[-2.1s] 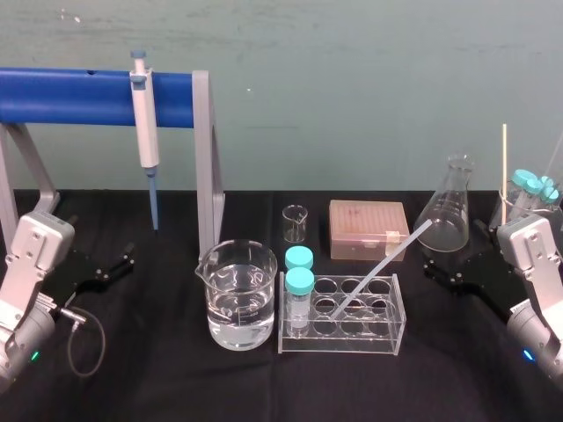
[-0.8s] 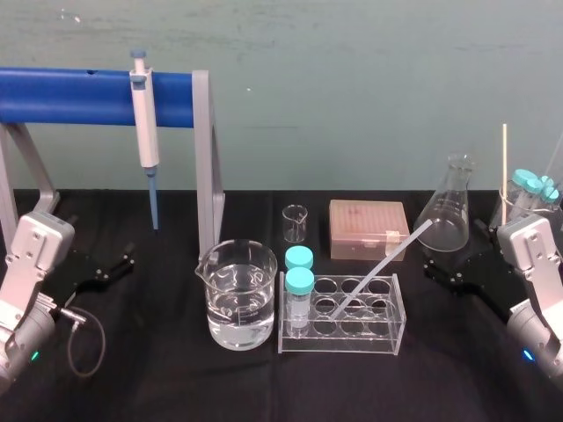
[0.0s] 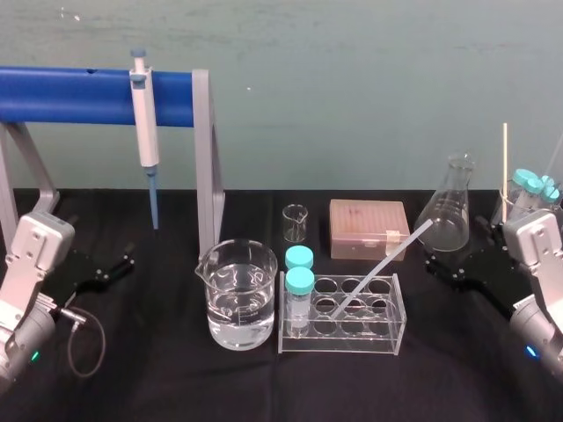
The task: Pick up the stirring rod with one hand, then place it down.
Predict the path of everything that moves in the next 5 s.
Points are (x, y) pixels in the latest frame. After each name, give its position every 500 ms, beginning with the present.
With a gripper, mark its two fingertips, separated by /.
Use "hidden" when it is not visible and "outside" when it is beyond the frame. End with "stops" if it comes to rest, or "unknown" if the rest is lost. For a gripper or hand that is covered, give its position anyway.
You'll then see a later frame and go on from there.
robot's right gripper: (425, 245)/(473, 221) (437, 258)/(485, 238) (428, 296)/(470, 277) (412, 278)/(450, 257) (385, 257)/(419, 242) (366, 256)/(398, 243) (364, 255)/(397, 242) (369, 252)/(391, 243) (379, 250)/(386, 247) (382, 250)/(385, 249) (376, 249)/(379, 247)

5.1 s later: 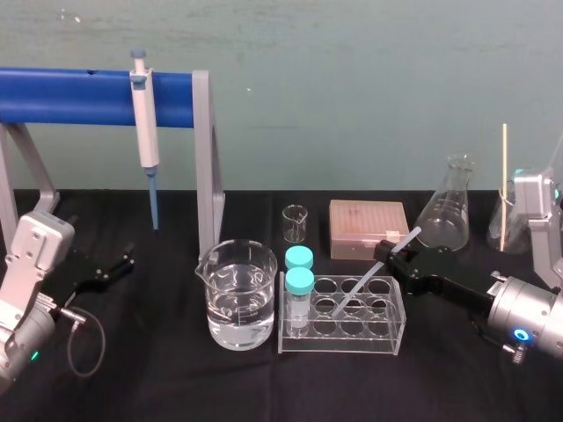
translucent white stirring rod: (375, 270) (374, 255) (373, 255) (380, 248) (390, 233) (400, 213) (399, 206) stops
robot's right gripper: (374, 250)/(377, 249) (370, 237)/(373, 234) (368, 238)/(371, 235) (373, 232)/(376, 229) (383, 217)/(386, 213) (397, 191)/(400, 187) (390, 188)/(393, 184) stops

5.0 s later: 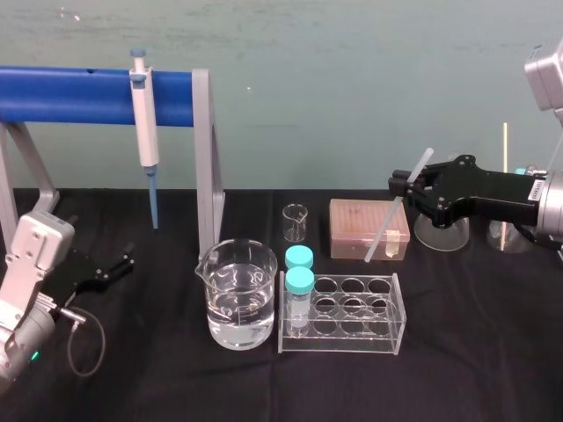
translucent white stirring rod: (397, 204) (396, 203) (398, 201) (398, 204) (395, 211) (395, 211) (394, 210) (394, 211) (387, 222) (379, 226) (372, 234)
robot's right gripper: (388, 186)/(391, 182) (388, 185)/(391, 181) (390, 183)/(393, 179) (391, 186)/(393, 182) (387, 192)/(389, 188) (385, 192)/(388, 188) (386, 191)/(389, 188) (386, 191)/(388, 187) (379, 204)/(381, 201) (370, 208)/(372, 204) (363, 216)/(365, 213)

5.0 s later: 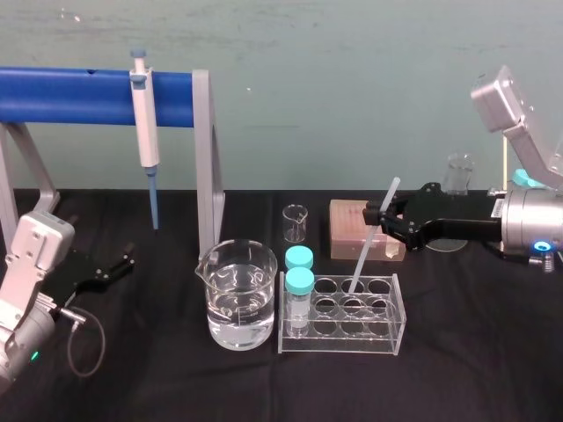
translucent white stirring rod: (372, 234) (368, 240) (364, 247) (362, 252) (361, 254) (358, 253) (357, 254) (355, 256) (353, 258) (350, 264) (357, 255)
robot's right gripper: (363, 216)/(365, 213) (358, 224)/(360, 220) (355, 228)/(357, 224) (350, 236)/(352, 232) (349, 237)/(351, 233) (345, 235)/(347, 232) (345, 235)/(347, 232) (344, 240)/(346, 237) (341, 241)/(345, 234) (334, 249)/(348, 227) (331, 255)/(352, 221)

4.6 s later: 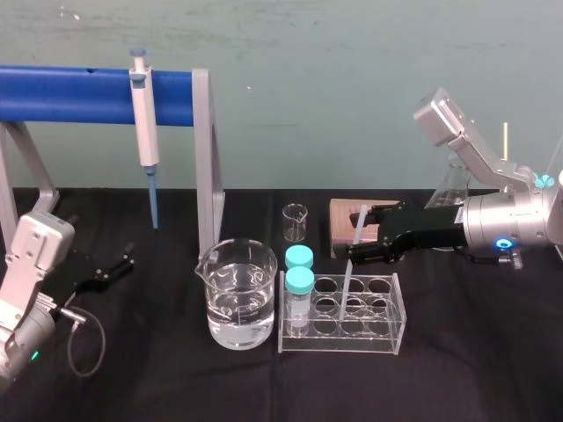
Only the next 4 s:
translucent white stirring rod: (350, 262) (359, 253) (362, 254) (367, 258) (372, 263) (376, 266) stops
robot's right gripper: (333, 251)/(349, 225) (331, 255)/(352, 222) (336, 256)/(357, 222) (357, 265)/(381, 232) (386, 277)/(413, 245) (412, 274)/(447, 239) (429, 261)/(474, 230) (421, 274)/(467, 247) (422, 271)/(469, 244)

